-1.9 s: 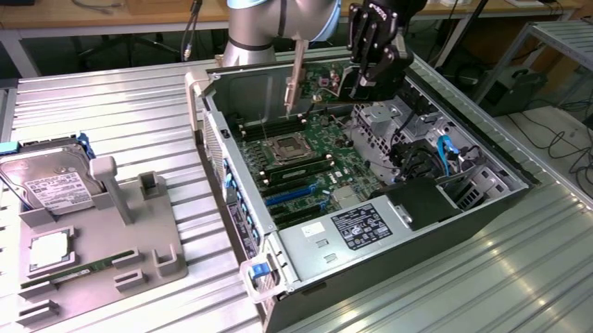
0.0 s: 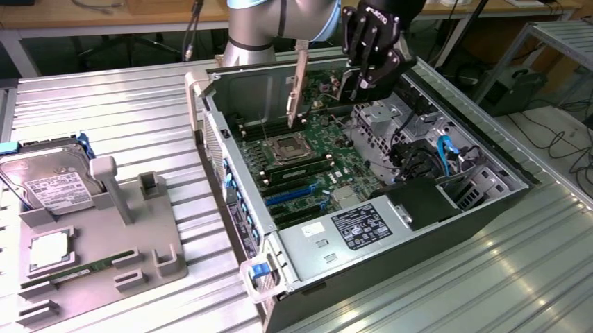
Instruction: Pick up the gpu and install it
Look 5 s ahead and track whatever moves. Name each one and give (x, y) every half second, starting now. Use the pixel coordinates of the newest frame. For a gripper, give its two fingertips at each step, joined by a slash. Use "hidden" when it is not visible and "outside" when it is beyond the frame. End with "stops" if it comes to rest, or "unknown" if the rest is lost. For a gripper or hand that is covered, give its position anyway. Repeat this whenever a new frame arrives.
green graphics card with black fan: (341, 85) (339, 89) (337, 92) (335, 95) (334, 98) (333, 100) (332, 102) (331, 105) (330, 107) stops
gripper: (351, 91)/(357, 99) (349, 92)/(355, 100) (345, 94)/(351, 102) (343, 97)/(349, 105) (342, 100)/(348, 108) (341, 103)/(347, 110) (340, 105)/(346, 113) (339, 107)/(345, 115) (338, 109)/(344, 117) (338, 112)/(343, 120) (337, 114)/(342, 122)

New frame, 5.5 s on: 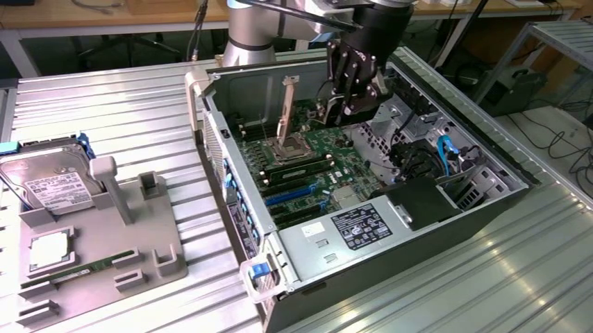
green graphics card with black fan: (329, 113) (328, 114) (328, 116) (328, 117) (327, 118) (327, 120) (326, 121) (326, 122) (325, 124) (324, 126) (322, 129)
gripper: (336, 115)/(342, 123) (336, 116)/(342, 123) (336, 117)/(341, 125) (335, 118)/(341, 126) (335, 119)/(340, 127) (335, 121)/(340, 128) (334, 122)/(339, 130) (333, 123)/(339, 131) (332, 125)/(338, 133) (332, 126)/(337, 134) (329, 131)/(334, 138)

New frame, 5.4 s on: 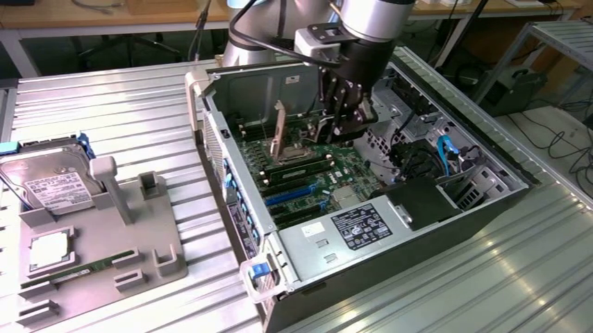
green graphics card with black fan: (321, 130) (318, 133) (317, 136) (315, 139) (313, 142) (311, 145) (309, 147) (308, 149) (306, 151) (305, 154) (304, 156)
gripper: (328, 133)/(332, 140) (326, 135)/(330, 142) (323, 137)/(328, 145) (321, 140)/(326, 148) (320, 143)/(324, 151) (317, 145)/(321, 152) (316, 146)/(320, 153) (313, 148)/(317, 156) (311, 150)/(316, 158) stops

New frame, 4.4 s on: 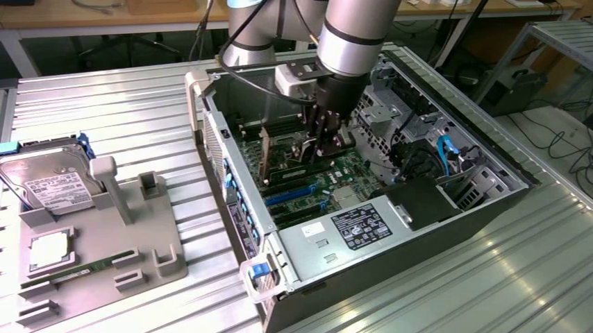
green graphics card with black fan: (305, 154) (304, 155) (303, 157) (302, 160) (300, 163) (299, 165) (297, 168) (296, 170) (296, 171) stops
gripper: (311, 152)/(316, 160) (311, 153)/(316, 161) (311, 155)/(316, 163) (311, 159)/(315, 167) (307, 161)/(312, 169) (307, 163)/(311, 171) (305, 166)/(309, 174) (305, 168)/(309, 176) (303, 169)/(308, 177) stops

